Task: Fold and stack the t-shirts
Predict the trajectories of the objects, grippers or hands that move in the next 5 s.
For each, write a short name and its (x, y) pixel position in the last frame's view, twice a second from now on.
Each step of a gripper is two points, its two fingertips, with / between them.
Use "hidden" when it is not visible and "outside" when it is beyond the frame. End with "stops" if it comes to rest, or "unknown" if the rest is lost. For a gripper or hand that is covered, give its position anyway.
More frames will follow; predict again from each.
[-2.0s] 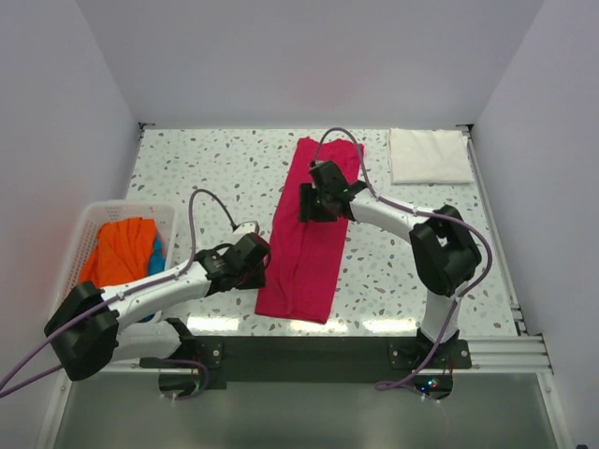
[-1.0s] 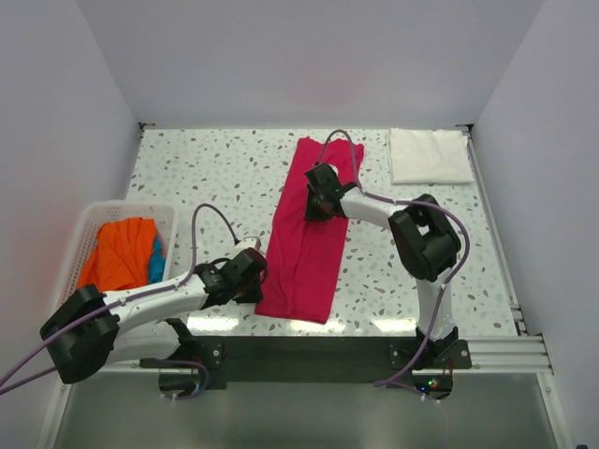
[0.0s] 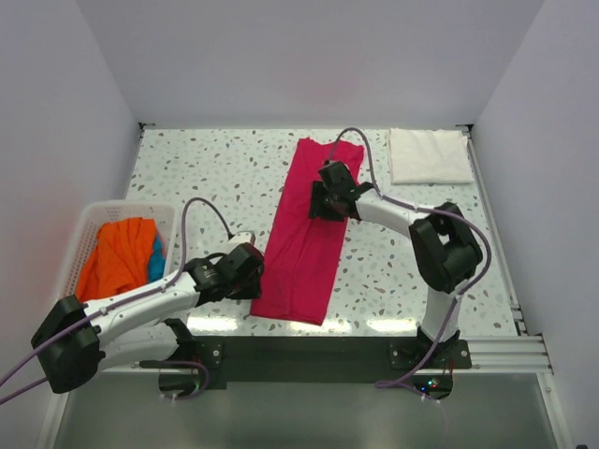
red t-shirt: (309, 230) (309, 230) (309, 230) (310, 231) (317, 234) (317, 234) (317, 234) (316, 240) (316, 233) (317, 221) (317, 214)
robot's left gripper: (246, 291)/(260, 290) (253, 286)/(264, 287) (245, 301)/(260, 302) (256, 309)/(263, 310) (269, 323)/(272, 323) (266, 320)/(280, 321) (273, 321)/(276, 321) (269, 330)/(269, 330) (281, 298)/(281, 298) (286, 249)/(286, 249) (290, 224)/(290, 224)
robot's right gripper: (309, 216)/(324, 218) (311, 294)/(326, 290) (311, 316)/(325, 311) (337, 322)/(338, 322) (344, 323)/(359, 321) (345, 325)/(363, 326) (332, 322)/(343, 323) (345, 329)/(345, 329) (342, 314)/(342, 314) (345, 270)/(345, 270) (346, 238)/(346, 238)

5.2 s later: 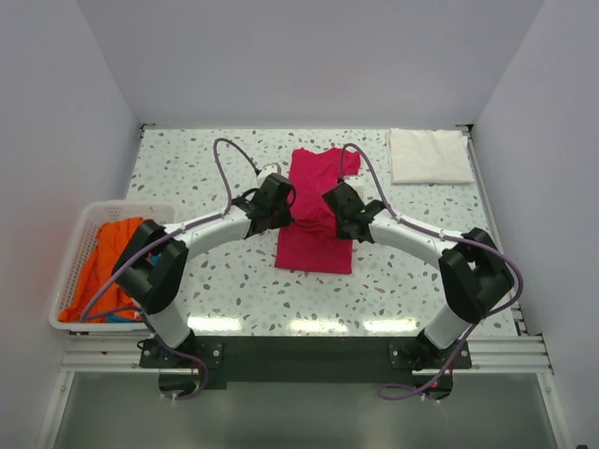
robot's left gripper: (288, 218)/(288, 218) (276, 204)/(292, 200) (304, 235)/(304, 235) (299, 252)/(299, 252) (302, 226)/(302, 226) (292, 216)/(292, 216) (290, 214)/(290, 214) (281, 207)/(288, 206) (255, 246)/(270, 243) (264, 268)/(279, 266) (272, 265)/(283, 263)
robot's right gripper: (347, 231)/(347, 231) (341, 214)/(363, 215) (331, 239)/(335, 238) (328, 216)/(331, 216) (324, 213)/(339, 213) (334, 232)/(350, 232) (338, 262)/(345, 262) (339, 268)/(355, 268) (339, 261)/(357, 264) (342, 272)/(356, 278) (339, 267)/(348, 272)

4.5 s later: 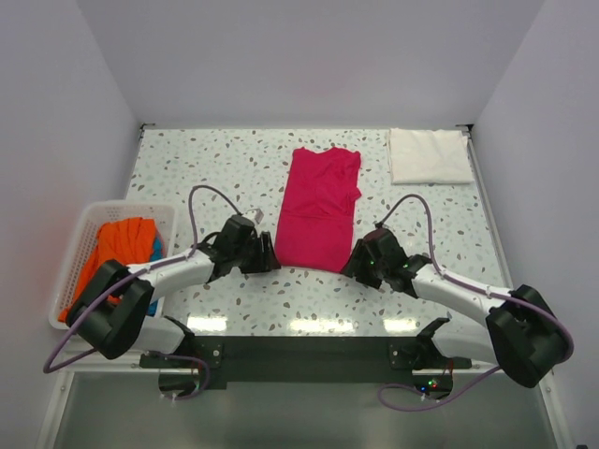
red t-shirt: (317, 210) (317, 210) (317, 210) (321, 234) (326, 234) (327, 224) (330, 210) (334, 196) (334, 196) (325, 216) (316, 247)
robot's left gripper: (265, 267)/(279, 266) (272, 265)/(283, 263) (278, 262)/(282, 261) (276, 280)/(276, 280) (274, 271)/(274, 271) (289, 219)/(289, 219) (307, 178)/(307, 178) (303, 163)/(320, 157) (310, 169)/(312, 168) (308, 210)/(308, 210) (279, 248)/(283, 247)
robot's right gripper: (341, 272)/(355, 278) (339, 267)/(348, 272) (342, 269)/(343, 269) (343, 292)/(343, 292) (347, 296)/(347, 296) (361, 246)/(361, 246) (369, 207)/(369, 207) (376, 188)/(391, 195) (338, 190)/(356, 193) (331, 213)/(348, 214) (321, 260)/(339, 257)

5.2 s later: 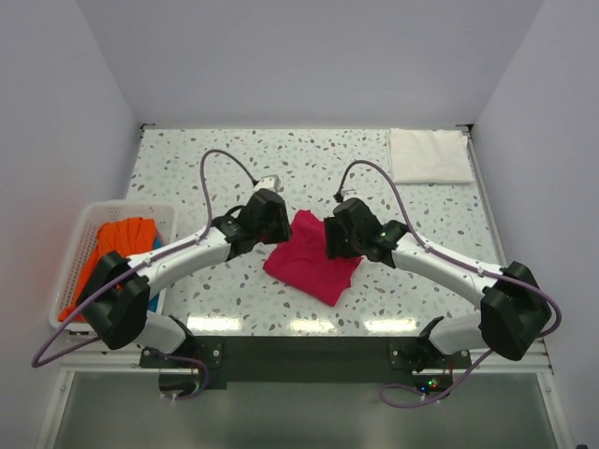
red t-shirt: (314, 257) (314, 257) (314, 257) (314, 257) (315, 253) (319, 238) (322, 234) (322, 234) (322, 234) (327, 226) (355, 197)
robot's left gripper: (282, 233)/(291, 232) (293, 224)/(306, 227) (296, 222)/(309, 226) (298, 222)/(304, 223) (302, 215)/(302, 215) (300, 200)/(301, 200) (282, 175)/(299, 175) (307, 222)/(318, 224) (311, 234)/(320, 236) (308, 196)/(319, 198) (280, 187)/(291, 189)
robot's right gripper: (327, 251)/(345, 248) (347, 259)/(361, 257) (352, 261)/(364, 260) (357, 257)/(360, 257) (360, 248)/(361, 248) (365, 235)/(365, 235) (360, 219)/(383, 223) (353, 229)/(371, 234) (349, 230)/(360, 235) (355, 216)/(355, 216) (373, 171)/(373, 171)

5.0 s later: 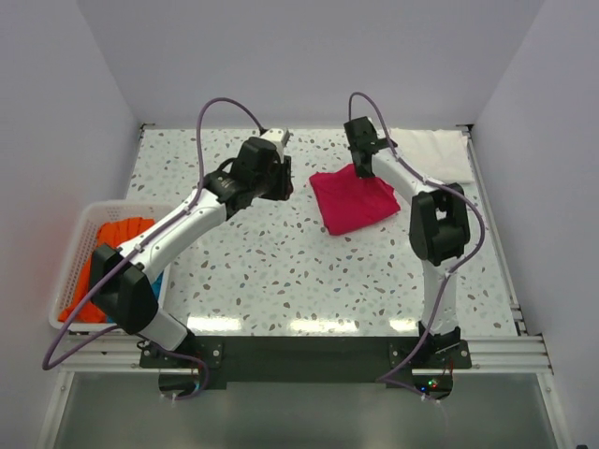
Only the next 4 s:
red t-shirt: (355, 198) (365, 180) (384, 158) (398, 147) (405, 147) (411, 150) (414, 157) stops
robot's left gripper: (281, 187)/(292, 189) (277, 194)/(288, 197) (278, 197)/(288, 199) (280, 200)/(290, 202) (281, 204)/(291, 206) (282, 206)/(292, 208) (283, 208)/(294, 211) (285, 208)/(295, 210) (271, 201)/(282, 204)
robot's right gripper: (372, 173)/(373, 173) (385, 147)/(385, 147) (396, 129)/(396, 128) (407, 118)/(407, 118) (423, 120)/(423, 120) (431, 126)/(431, 126) (427, 119)/(455, 110) (419, 118)/(450, 112) (344, 163)/(380, 158)

